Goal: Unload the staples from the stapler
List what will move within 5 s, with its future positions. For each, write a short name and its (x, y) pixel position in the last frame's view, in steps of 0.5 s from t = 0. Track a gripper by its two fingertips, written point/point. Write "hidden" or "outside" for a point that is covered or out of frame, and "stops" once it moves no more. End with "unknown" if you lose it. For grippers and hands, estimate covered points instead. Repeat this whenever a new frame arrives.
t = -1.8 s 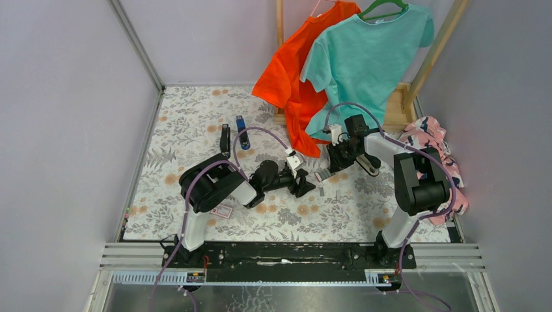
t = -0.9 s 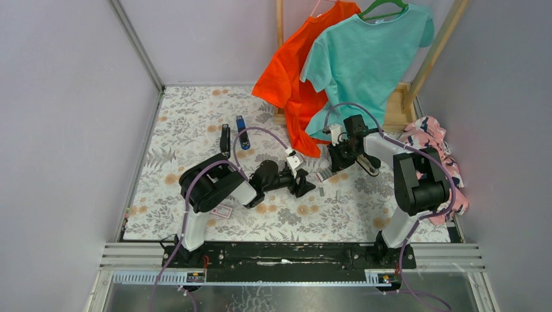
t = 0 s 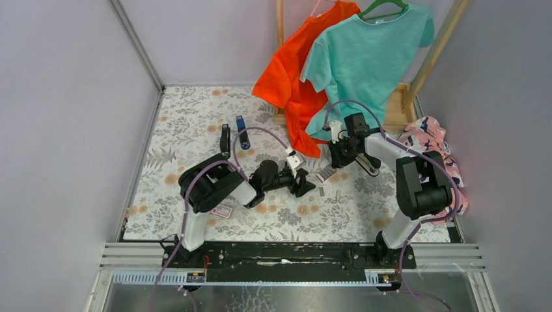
robot's left gripper: (308, 172)/(315, 184) (308, 171)/(316, 182) (308, 169)/(316, 181) (308, 170)/(315, 182) (290, 175)/(298, 186) (282, 178)/(291, 189) (279, 182)/(289, 192) (274, 177)/(285, 187) (273, 177)/(284, 187) (269, 174)/(281, 185) (265, 171)/(277, 182)
robot's right gripper: (333, 167)/(334, 166) (333, 166)/(333, 166) (332, 165)/(332, 165) (332, 166)/(332, 166) (310, 178)/(310, 178) (297, 192)/(298, 190) (298, 194)/(300, 190) (300, 202)/(302, 198) (297, 206)/(297, 204) (295, 209)/(296, 205) (297, 206)/(299, 198)

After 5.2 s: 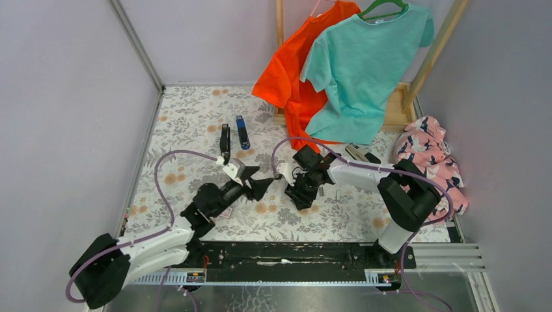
robot's left gripper: (261, 168)/(274, 178) (252, 166)/(267, 176) (252, 166)/(266, 176) (250, 164)/(264, 174) (249, 165)/(264, 174) (253, 166)/(267, 176) (261, 167)/(274, 178) stops
robot's right gripper: (298, 209)/(300, 200) (300, 199)/(303, 191) (299, 200)/(302, 192) (296, 198)/(298, 192) (295, 195)/(296, 192) (299, 188)/(300, 186) (318, 172)/(320, 170) (325, 174)/(327, 172) (329, 172)/(330, 170) (330, 170)/(332, 168) (331, 167)/(332, 166)

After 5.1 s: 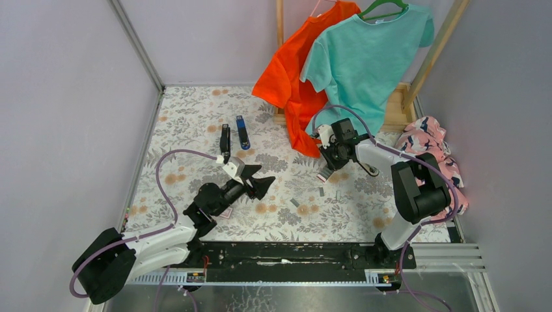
robot's left gripper: (263, 166)/(275, 177) (266, 168)/(278, 178) (293, 165)/(305, 180) (311, 168)/(322, 181) (314, 168)/(325, 181) (316, 167)/(327, 180) (313, 164)/(324, 176) (316, 166)/(326, 177) stops

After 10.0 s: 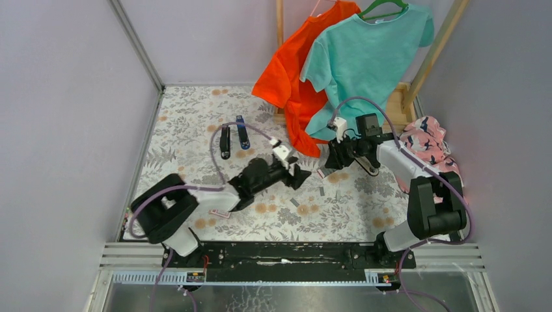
robot's left gripper: (298, 159)/(311, 171) (271, 161)/(281, 166) (282, 194)/(289, 218) (300, 177)/(297, 196) (298, 193)/(292, 204) (297, 199)/(293, 207) stops
robot's right gripper: (326, 166)/(329, 162) (318, 160)/(320, 156) (317, 168)/(319, 164) (322, 171)/(325, 165) (327, 168)/(330, 163) stops

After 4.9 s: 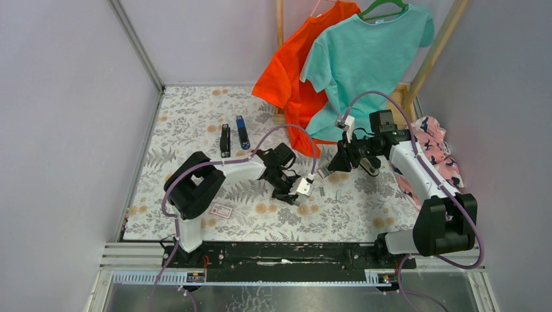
small grey staple strip: (295, 203) (294, 205) (293, 206) (294, 205) (294, 204) (296, 204) (297, 204) hidden hidden hidden (302, 139)
robot's left gripper: (294, 201)/(293, 204) (294, 202)/(293, 205) (295, 194)/(293, 201) (292, 200)/(290, 209) (293, 198)/(291, 208) (296, 200)/(294, 205) (295, 202)/(295, 204) (301, 187)/(302, 190) (308, 166)/(308, 169) (305, 151)/(306, 153) (298, 138)/(299, 141)
robot's right gripper: (328, 168)/(331, 163) (327, 168)/(329, 163) (326, 168)/(328, 162) (326, 168)/(328, 162) (326, 168)/(328, 162) (326, 168)/(328, 162) (326, 168)/(328, 162) (324, 164)/(326, 158) (319, 143)/(320, 138) (316, 135)/(316, 128) (313, 138)/(310, 128)

